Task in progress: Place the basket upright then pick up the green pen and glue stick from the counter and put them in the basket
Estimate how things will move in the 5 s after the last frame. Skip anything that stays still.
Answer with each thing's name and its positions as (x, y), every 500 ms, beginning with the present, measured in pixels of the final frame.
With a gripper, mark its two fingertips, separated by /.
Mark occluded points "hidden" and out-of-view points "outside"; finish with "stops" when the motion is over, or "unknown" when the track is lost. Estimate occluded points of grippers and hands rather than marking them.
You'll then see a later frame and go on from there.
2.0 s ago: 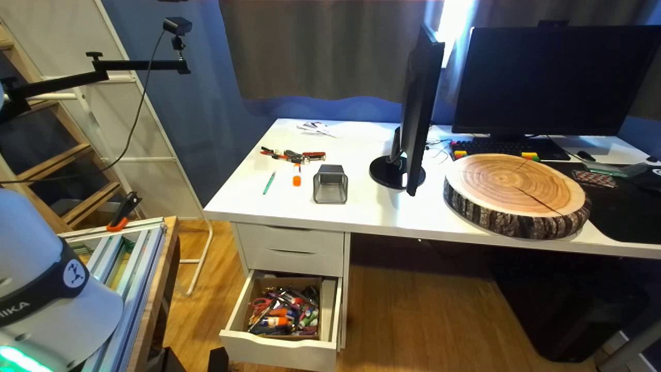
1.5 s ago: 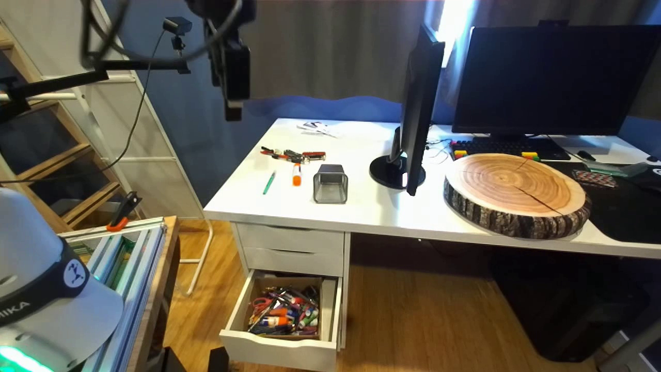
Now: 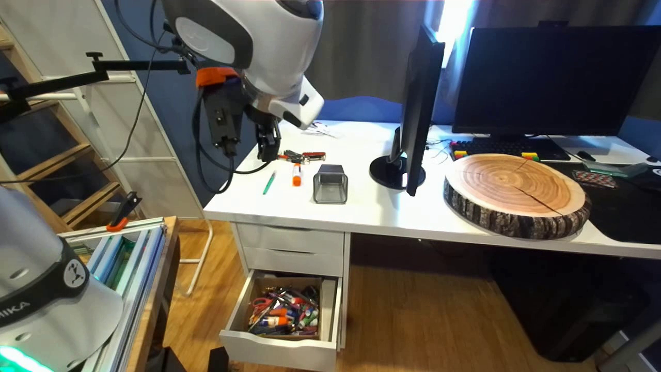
gripper: (262, 158)/(253, 123) (296, 170)/(289, 137) (319, 177)/(312, 147) (331, 184)/(329, 154) (333, 184)/(333, 166) (337, 167)/(337, 164) (330, 147)/(329, 145) (316, 151)/(316, 149) (325, 155)/(324, 154) stops

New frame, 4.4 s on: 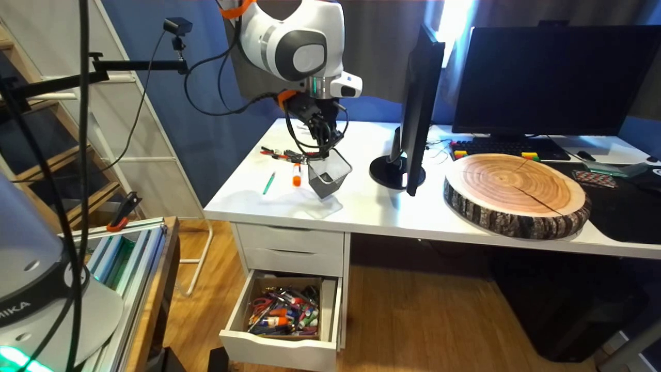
gripper: (326, 156)/(324, 155) (321, 156)/(320, 155) (327, 162)/(320, 158) (332, 146)/(315, 136) (316, 131)/(291, 123) (306, 133)/(280, 126) (301, 141)/(274, 135) (288, 152)/(262, 146) (279, 163)/(253, 158) (277, 170)/(252, 165) (274, 172)/(258, 170)

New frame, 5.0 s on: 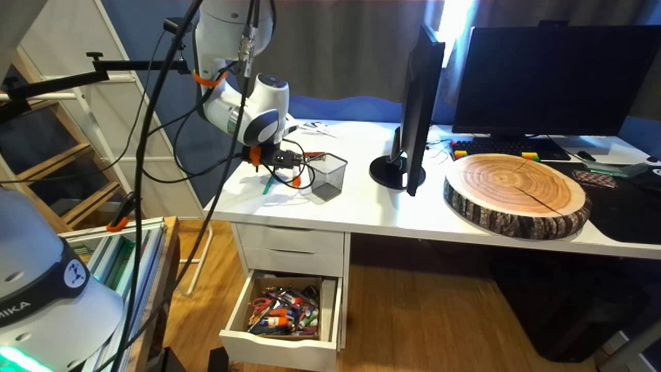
green pen: (270, 183) (268, 182) (268, 182) (271, 177) (270, 162) (274, 143) (292, 133) (308, 135) (318, 145) (323, 155) (324, 163)
gripper: (274, 172)/(258, 170) (272, 172)/(265, 171) (275, 175)/(263, 173) (275, 172)/(271, 171) (273, 154)/(269, 153) (278, 133)/(274, 132) (302, 115)/(298, 114) (319, 110)/(315, 109) (330, 125)/(326, 124) (334, 132)/(331, 131) (336, 140)/(332, 139)

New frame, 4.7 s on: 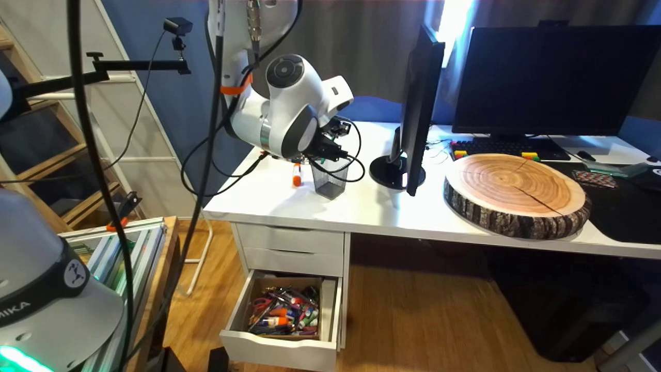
green pen: (323, 158) (325, 166) (325, 171) stops
gripper: (336, 135)/(332, 134) (336, 142)/(332, 141) (337, 146)/(333, 145) (340, 150)/(330, 147) (349, 142)/(325, 137) (323, 138)/(296, 133) (304, 150)/(277, 147) (303, 157)/(276, 156) (305, 165)/(278, 165) (303, 170)/(282, 170) (305, 171)/(280, 171)

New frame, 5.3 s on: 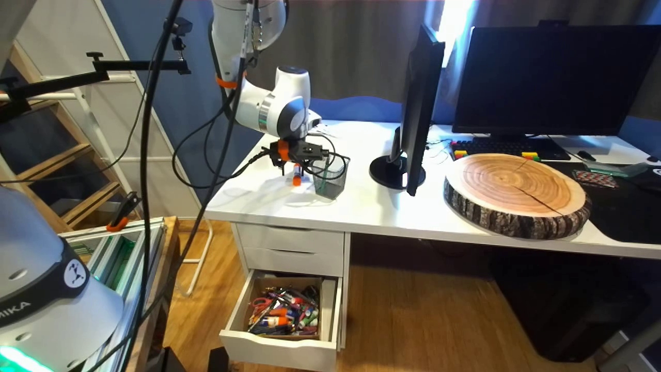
glue stick with orange cap: (296, 175) (295, 175) (295, 167) (297, 148) (299, 130) (299, 122) (303, 127) (307, 133) (312, 135) (318, 136) (321, 136)
gripper: (302, 174)/(284, 174) (298, 176)/(290, 176) (300, 169)/(291, 169) (302, 151)/(293, 151) (307, 132)/(298, 132) (306, 123)/(296, 122) (309, 128)/(298, 128) (313, 133)/(303, 134) (323, 132)/(312, 133) (327, 134)/(316, 136) (328, 135)/(317, 137)

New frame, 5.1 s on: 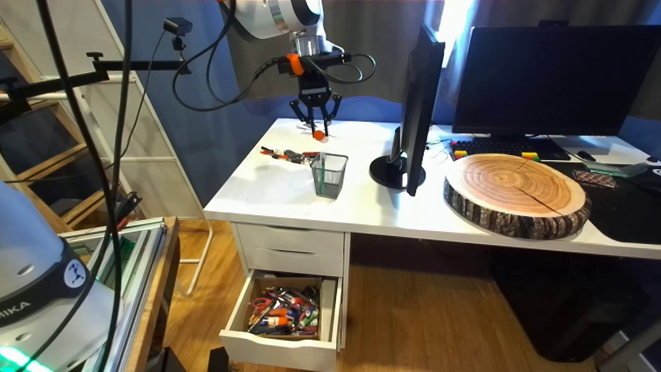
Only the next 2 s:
glue stick with orange cap: (321, 136) (325, 167) (326, 175) stops
gripper: (328, 135)/(318, 137) (331, 134)/(315, 136) (338, 129)/(307, 133) (335, 127)/(305, 130) (333, 127)/(304, 128)

